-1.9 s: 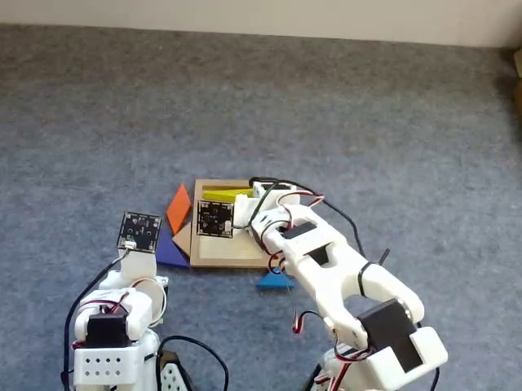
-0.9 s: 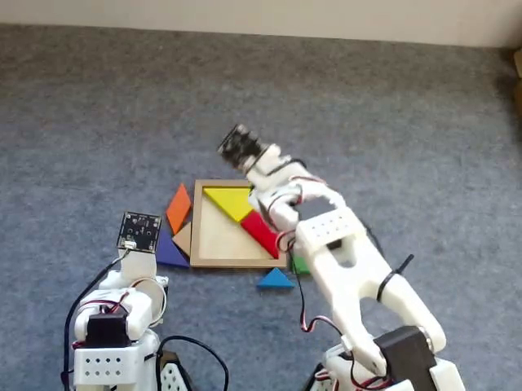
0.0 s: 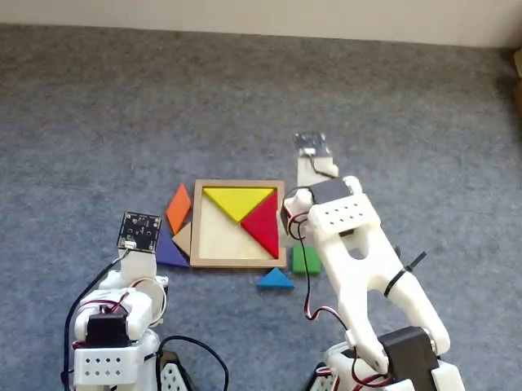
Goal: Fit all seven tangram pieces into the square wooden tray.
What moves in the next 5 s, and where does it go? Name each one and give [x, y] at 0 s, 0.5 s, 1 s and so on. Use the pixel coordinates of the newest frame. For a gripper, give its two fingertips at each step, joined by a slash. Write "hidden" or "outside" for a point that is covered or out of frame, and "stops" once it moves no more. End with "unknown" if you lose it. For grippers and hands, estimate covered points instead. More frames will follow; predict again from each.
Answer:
green square: [306, 260] [307, 261] [307, 261] hidden hidden hidden hidden hidden [239, 236] stops
right gripper: [290, 244]/[317, 240] [292, 252]/[319, 249] [294, 261]/[321, 258] [294, 260]/[321, 257] [293, 253]/[320, 249] [261, 244]/[281, 227] [239, 245]/[259, 228] [229, 245]/[250, 227] [229, 243]/[252, 225] [242, 257]/[262, 237] [256, 277]/[269, 254]

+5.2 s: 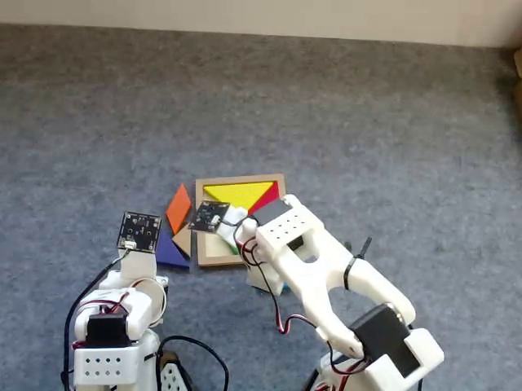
small light blue triangle: [276, 280] hidden hidden [263, 281] [263, 281] [261, 280] hidden hidden hidden hidden hidden
right gripper: [261, 285]/[272, 261] [261, 288]/[269, 263] [263, 285]/[269, 262] [263, 289]/[269, 267] [260, 290]/[266, 268] [259, 294]/[263, 273] [257, 299]/[261, 279] [256, 303]/[259, 283] [255, 306]/[258, 286] [255, 308]/[257, 289] [253, 311]/[254, 292]

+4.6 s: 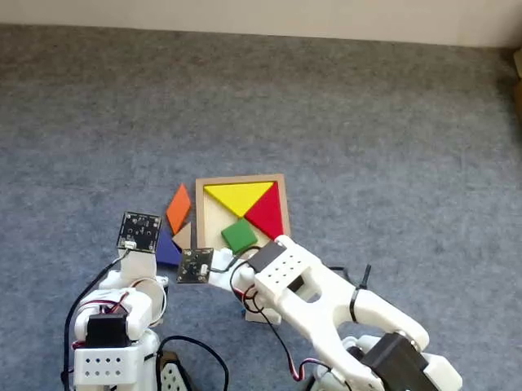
right gripper: [254, 309]/[257, 289] [252, 312]/[254, 293] [250, 315]/[250, 296] [251, 310]/[252, 291] [251, 286]/[255, 268] [247, 263]/[254, 245] [255, 267]/[263, 249] [255, 265]/[265, 241] [246, 248]/[265, 229] [236, 250]/[254, 231] [245, 246]/[262, 226]

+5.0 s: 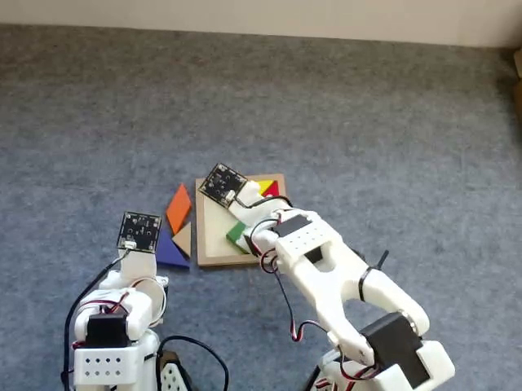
left gripper: [142, 272]/[137, 272] [142, 272]/[137, 272] [142, 272]/[137, 272] [142, 272]/[137, 272] [142, 272]/[137, 272] [142, 272]/[137, 272] [142, 272]/[137, 272] [142, 272]/[137, 272] [147, 271]/[142, 271] [149, 243]/[144, 241] [142, 230]/[137, 228]
right gripper: [245, 246]/[262, 226] [264, 222]/[277, 208] [283, 199]/[291, 190] [301, 181]/[308, 176] [319, 165]/[325, 162] [336, 156]/[341, 156] [347, 180]/[352, 180] [341, 231]/[347, 230] [336, 265]/[341, 264] [335, 276]/[341, 275] [335, 277]/[341, 276]

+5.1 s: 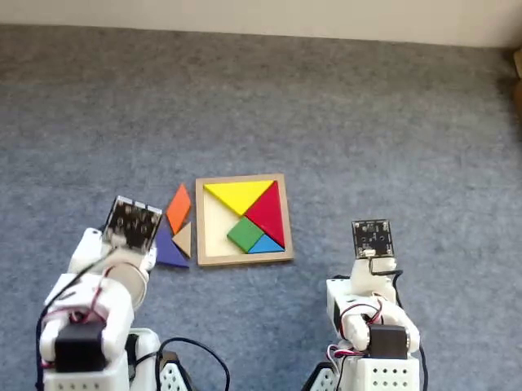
orange parallelogram: [179, 209] [179, 209] [179, 209] [177, 209] [175, 209] [189, 205] [204, 206] [213, 212] stops
left gripper: [140, 228]/[135, 226] [157, 228]/[152, 226] [183, 216]/[164, 205] [188, 216]/[165, 202] [185, 217]/[166, 203] [200, 209]/[181, 201] [216, 205]/[195, 202] [224, 208]/[204, 206] [221, 210]/[192, 208] [207, 207]/[172, 206] [198, 205]/[163, 204]

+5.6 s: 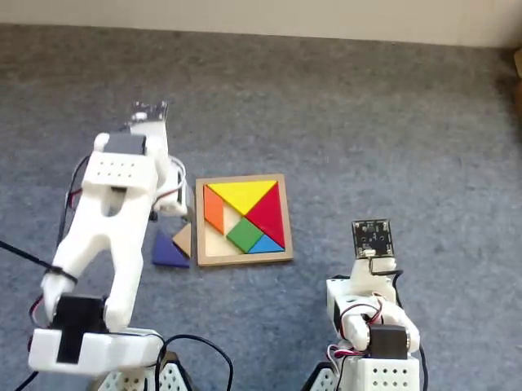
small tan triangle: [184, 239] [184, 239] [184, 239] [184, 241] [185, 239] [187, 229] hidden hidden [232, 220] stops
purple triangle: [167, 253] [167, 253] [167, 259] [167, 266] [167, 266] [167, 266] [167, 266] [167, 266] [167, 266] [167, 266] hidden
left gripper: [188, 221]/[153, 219] [192, 240]/[157, 237] [194, 246]/[161, 242] [196, 250]/[166, 245] [195, 246]/[174, 240] [199, 235]/[182, 225] [214, 228]/[201, 213] [238, 228]/[226, 212] [237, 226]/[224, 211] [244, 218]/[225, 203] [250, 227]/[228, 212]

